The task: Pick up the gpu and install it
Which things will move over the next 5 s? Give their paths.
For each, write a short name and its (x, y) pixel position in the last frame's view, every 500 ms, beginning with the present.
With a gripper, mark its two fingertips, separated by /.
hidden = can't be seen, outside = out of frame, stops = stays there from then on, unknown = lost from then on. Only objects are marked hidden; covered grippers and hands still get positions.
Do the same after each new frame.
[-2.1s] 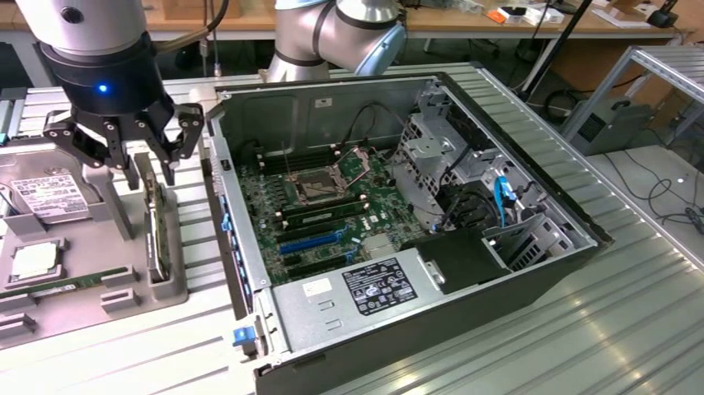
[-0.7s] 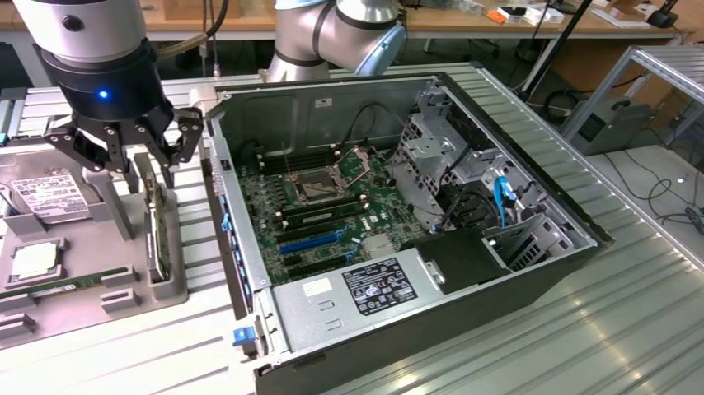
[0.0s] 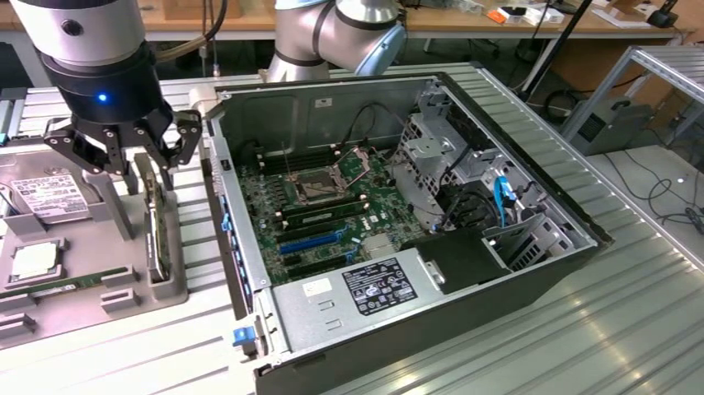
gripper: (168, 185)/(137, 189) (168, 187)/(137, 191) (168, 189)/(137, 193) (168, 190)/(137, 194) (168, 192)/(138, 196) (169, 194)/(138, 198) (169, 195)/(138, 199) stops

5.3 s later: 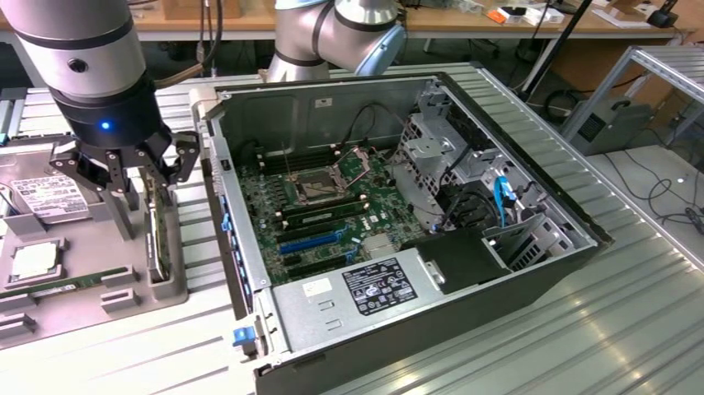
gripper: (168, 201)/(137, 205) (168, 202)/(137, 206) (166, 203)/(135, 208) (165, 205)/(135, 210) (165, 209)/(135, 214) (166, 214)/(137, 219) (167, 217)/(138, 221) (168, 219)/(139, 224) (170, 224)/(141, 228) stops

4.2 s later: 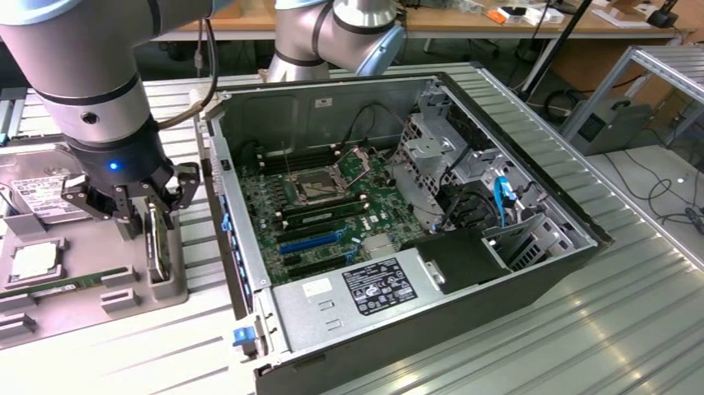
gripper: (170, 225)/(142, 230) (171, 225)/(143, 230) (171, 226)/(143, 230) (169, 226)/(144, 230) (164, 227)/(150, 229) (164, 227)/(150, 229) (164, 226)/(149, 228) (162, 220)/(147, 222) (161, 217)/(145, 219) (160, 214)/(144, 216) (159, 211)/(143, 213)

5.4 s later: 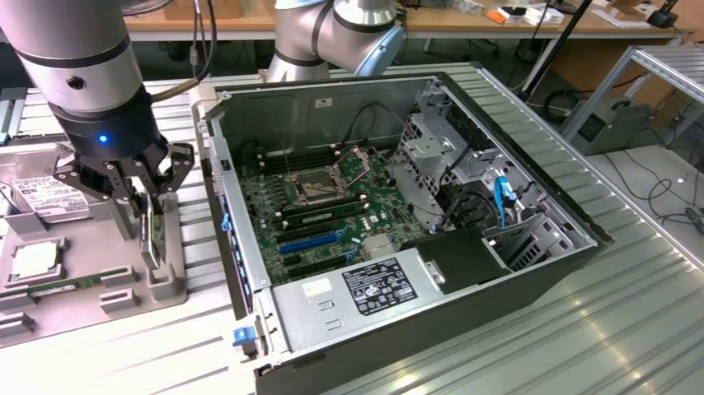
graphics card (GPU): (150, 221) (149, 218) (148, 217) (148, 215) (147, 213) (146, 211) (145, 209) (145, 207) (144, 205) (143, 202) (142, 200)
gripper: (158, 209)/(143, 212) (157, 208)/(142, 210) (157, 206)/(141, 208) (156, 204)/(140, 207) (156, 202)/(140, 204) (155, 200)/(139, 202) (154, 198)/(138, 200) (153, 197)/(137, 199) (153, 194)/(136, 196) stops

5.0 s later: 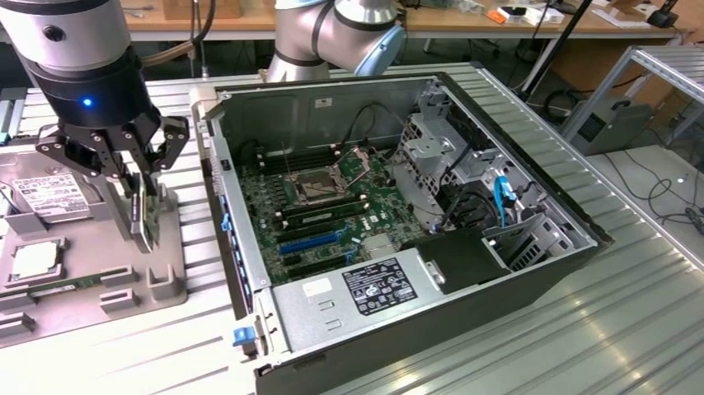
graphics card (GPU): (142, 200) (141, 196) (139, 192) (138, 189) (137, 185) (135, 180) (135, 176) (133, 172) (132, 169) (131, 166) (130, 162)
gripper: (151, 189)/(134, 191) (150, 186)/(133, 189) (149, 183)/(132, 185) (148, 180)/(130, 182) (146, 176)/(129, 178) (145, 172)/(127, 174) (143, 168)/(125, 170) (142, 165)/(124, 167) (141, 161)/(123, 163) (139, 157)/(121, 159) (138, 154)/(120, 156)

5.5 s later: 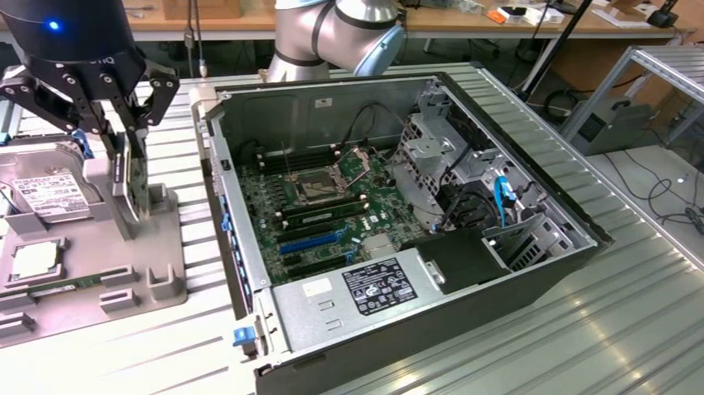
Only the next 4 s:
graphics card (GPU): (129, 159) (127, 156) (126, 153) (125, 149) (123, 145) (122, 140) (120, 135) (118, 129) (114, 122)
gripper: (138, 152)/(119, 153) (137, 149)/(118, 150) (135, 146)/(116, 147) (134, 142)/(115, 144) (132, 136)/(113, 138) (130, 130)/(110, 132) (129, 127)/(109, 128) (126, 119)/(105, 120) (124, 112)/(103, 113)

